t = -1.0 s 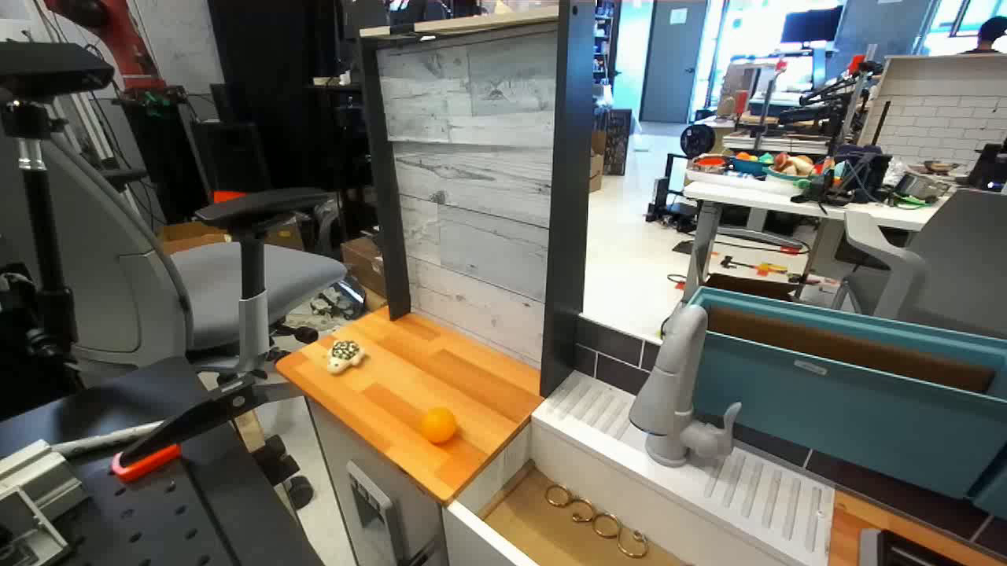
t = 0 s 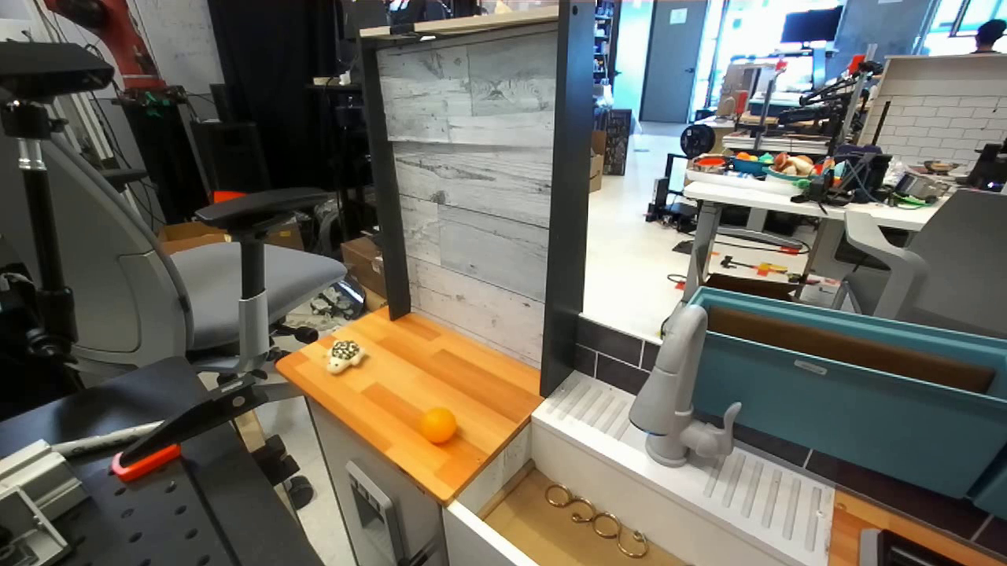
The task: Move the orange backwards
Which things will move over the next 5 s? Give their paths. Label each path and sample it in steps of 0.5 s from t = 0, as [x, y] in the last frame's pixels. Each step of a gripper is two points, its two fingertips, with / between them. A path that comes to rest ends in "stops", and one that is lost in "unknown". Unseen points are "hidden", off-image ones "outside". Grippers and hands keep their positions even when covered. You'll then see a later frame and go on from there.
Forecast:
orange ball: [439, 424] [439, 424] [439, 424] [439, 424] [439, 424] [439, 424] [439, 424] [439, 424] [434, 423] [437, 407] [448, 372]
gripper: outside outside outside [527, 217]/[443, 214] [491, 327]/[422, 310] [474, 376]/[412, 353] [467, 408]/[409, 385] [473, 434]/[417, 411] [455, 440]/[412, 423] [455, 428]/[429, 417] [466, 379]/[442, 371]

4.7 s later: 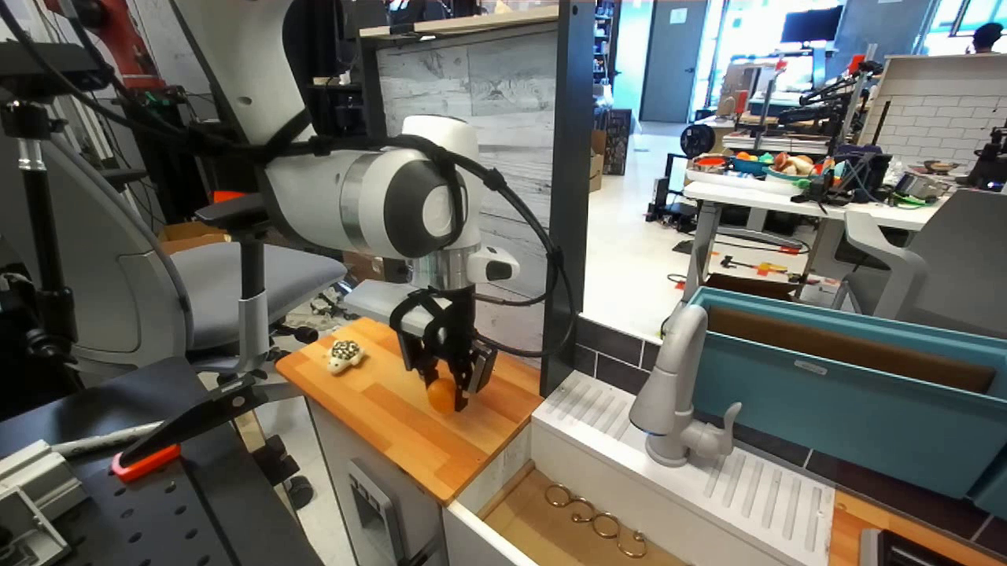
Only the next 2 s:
orange ball: [444, 395] [451, 352] [453, 357] [455, 366] [455, 366]
gripper: [460, 409]/[436, 399] [469, 364]/[445, 356] [470, 370]/[447, 362] [471, 378]/[447, 371] [476, 375]/[430, 361]

